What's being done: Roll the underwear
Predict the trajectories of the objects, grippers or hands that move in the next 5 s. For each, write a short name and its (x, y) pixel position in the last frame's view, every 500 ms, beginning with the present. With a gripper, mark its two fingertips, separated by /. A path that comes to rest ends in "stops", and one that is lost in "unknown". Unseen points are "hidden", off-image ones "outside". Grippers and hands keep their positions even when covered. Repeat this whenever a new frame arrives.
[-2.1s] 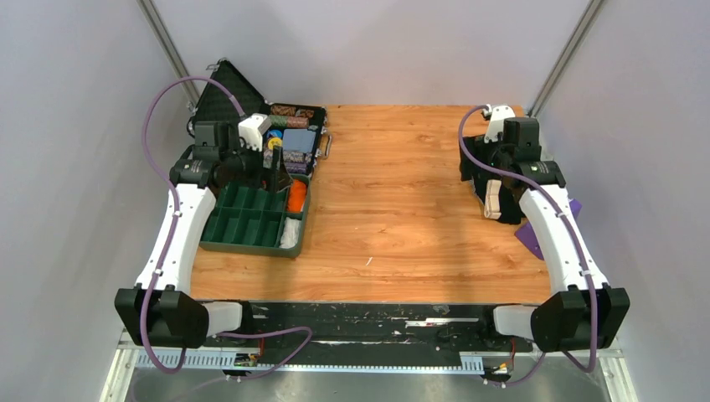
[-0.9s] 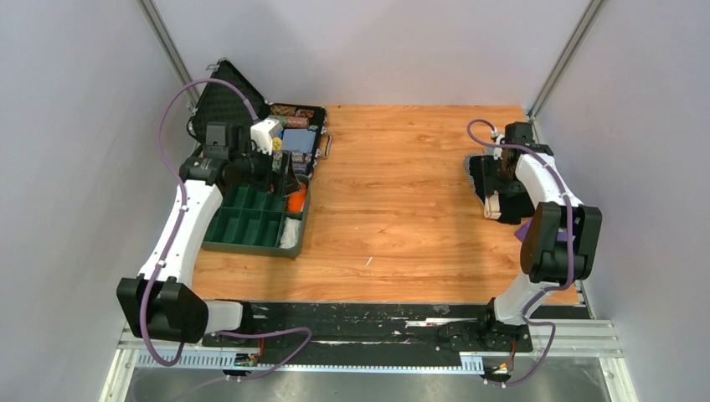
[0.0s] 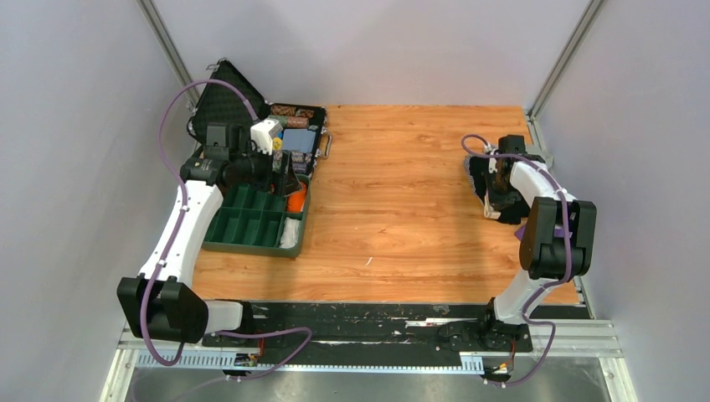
black underwear with beige waistband: (501, 199) (501, 199) (501, 199) (490, 195) (430, 179) (407, 185) (420, 197) (420, 197) (421, 197) (421, 197) (416, 188)
robot's left gripper: (278, 179)/(302, 187) (279, 179)/(302, 186) (279, 180)/(302, 187) (279, 179)/(302, 187) (286, 163)/(309, 172) (317, 174)/(335, 196) (382, 198)/(394, 219) (398, 217)/(414, 219) (407, 224)/(417, 223) (417, 227)/(417, 227) (382, 205)/(382, 205)
robot's right gripper: (496, 208)/(497, 208) (485, 194)/(507, 192) (489, 199)/(501, 198) (499, 190)/(501, 190) (441, 126)/(442, 125) (422, 133)/(423, 133) (453, 156)/(455, 156) stops

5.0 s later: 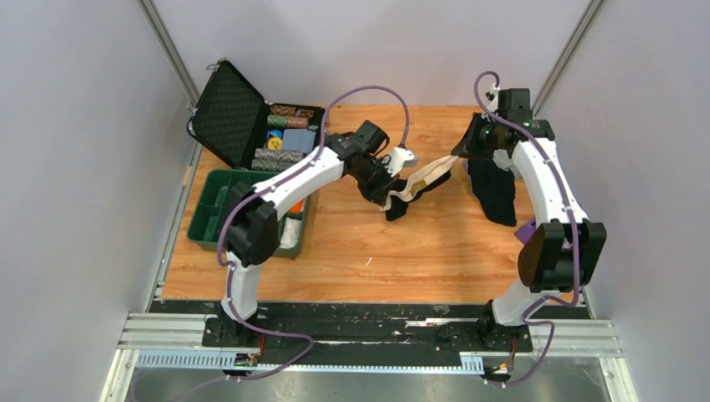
black underwear with beige waistband: (416, 188) (404, 219) (400, 214) (395, 199) (393, 197) (392, 203) (391, 211) (390, 219) (389, 227) stops
robot's left gripper: (385, 205)/(385, 205) (348, 216)/(348, 216) (344, 208)/(344, 208) (347, 187)/(347, 187) (332, 156)/(341, 171) (344, 214)/(344, 214) (345, 231)/(345, 231) (329, 247)/(329, 247) (334, 227)/(339, 234) (348, 200)/(348, 200) (347, 203)/(347, 203)
robot's right gripper: (455, 153)/(456, 154) (450, 190)/(451, 191) (445, 179)/(446, 179) (437, 158)/(439, 160) (441, 154)/(454, 158) (435, 188)/(440, 187) (443, 203)/(446, 202) (454, 235)/(456, 234) (444, 202)/(452, 198) (436, 188)/(442, 188) (431, 187)/(441, 186)

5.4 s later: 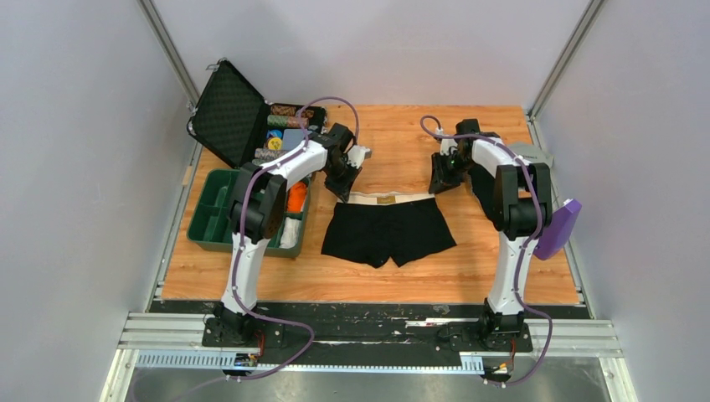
robot's left gripper: (347, 201)/(347, 201) (348, 201)/(348, 201) (348, 201)/(348, 201) (346, 188)/(352, 191) (335, 182)/(345, 184) (343, 192)/(347, 192) stops
robot's right gripper: (430, 192)/(435, 192) (428, 196)/(433, 197) (432, 189)/(433, 189) (430, 183)/(440, 183) (422, 157)/(436, 150) (410, 182)/(419, 175) (365, 215)/(368, 208) (341, 232)/(342, 222) (323, 246)/(322, 234) (325, 247)/(324, 236) (327, 249)/(325, 240)

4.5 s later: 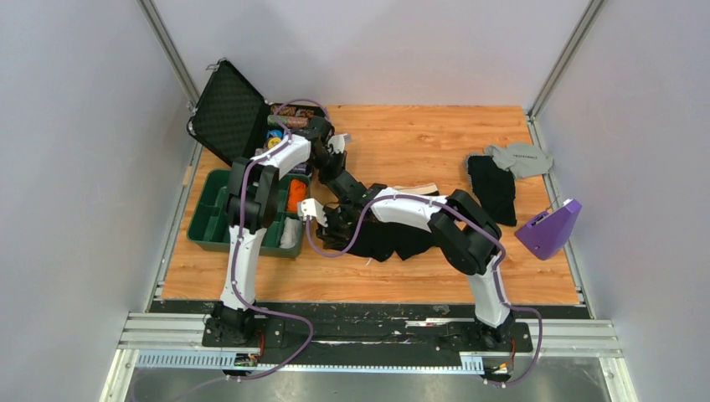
black underwear with beige waistband: (391, 222) (391, 222) (384, 221) (376, 216) (380, 211) (386, 210) (391, 209) (395, 212) stops
robot's left gripper: (347, 191)/(347, 191) (347, 191)/(347, 191) (347, 190)/(347, 190) (341, 165)/(341, 165) (361, 162)/(361, 162) (390, 162)/(390, 162) (399, 166)/(399, 166) (407, 177)/(407, 177) stops
robot's right gripper: (325, 247)/(324, 236) (327, 249)/(326, 240) (324, 241)/(324, 240) (319, 223)/(318, 222) (355, 216)/(355, 216) (384, 218)/(385, 217) (405, 221)/(405, 220) (413, 233)/(413, 232) (416, 236)/(416, 235) stops

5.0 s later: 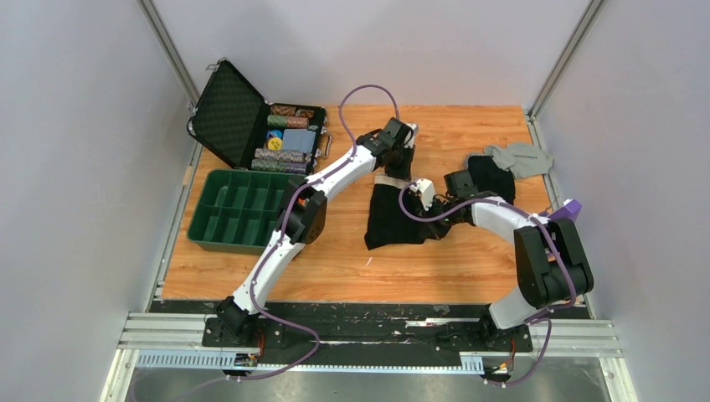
robot's left gripper: (410, 179)/(410, 179) (407, 167)/(407, 167) (407, 168)/(407, 168) (409, 179)/(409, 179) (410, 162)/(429, 166) (363, 171)/(363, 171) (384, 193)/(384, 193) (387, 181)/(387, 181) (377, 185)/(377, 185) (368, 169)/(377, 170) (363, 192)/(363, 192)
robot's right gripper: (419, 236)/(420, 235) (417, 227)/(418, 227) (419, 231)/(419, 230) (419, 232)/(419, 232) (428, 230)/(435, 225) (422, 178)/(423, 178) (413, 173)/(414, 173) (412, 182)/(412, 182) (413, 186)/(413, 185) (412, 200)/(412, 200) (411, 171)/(412, 170)

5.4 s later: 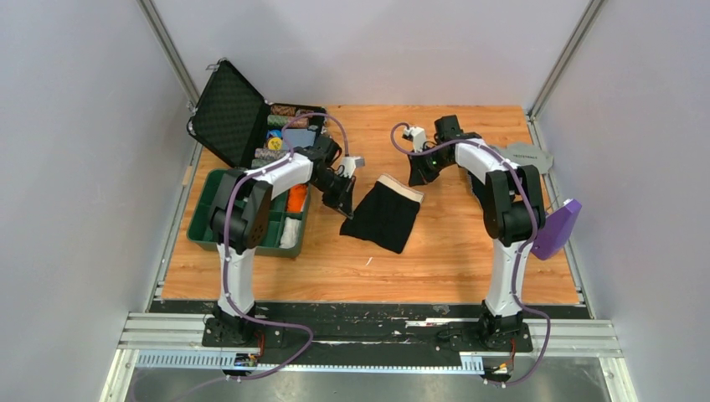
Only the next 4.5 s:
robot's left gripper: (353, 217)/(353, 217) (348, 205)/(348, 205) (356, 174)/(359, 176) (353, 196)/(353, 196) (347, 191)/(347, 191) (346, 188)/(346, 188) (340, 164)/(345, 169) (342, 218)/(340, 229) (346, 227)/(342, 238) (346, 221)/(343, 235)
robot's right gripper: (411, 185)/(411, 184) (418, 204)/(418, 204) (422, 222)/(423, 221) (419, 208)/(420, 207) (416, 210)/(417, 209) (419, 222)/(419, 221) (419, 230)/(420, 229) (416, 230)/(419, 216) (411, 252)/(410, 243) (414, 255)/(412, 245)

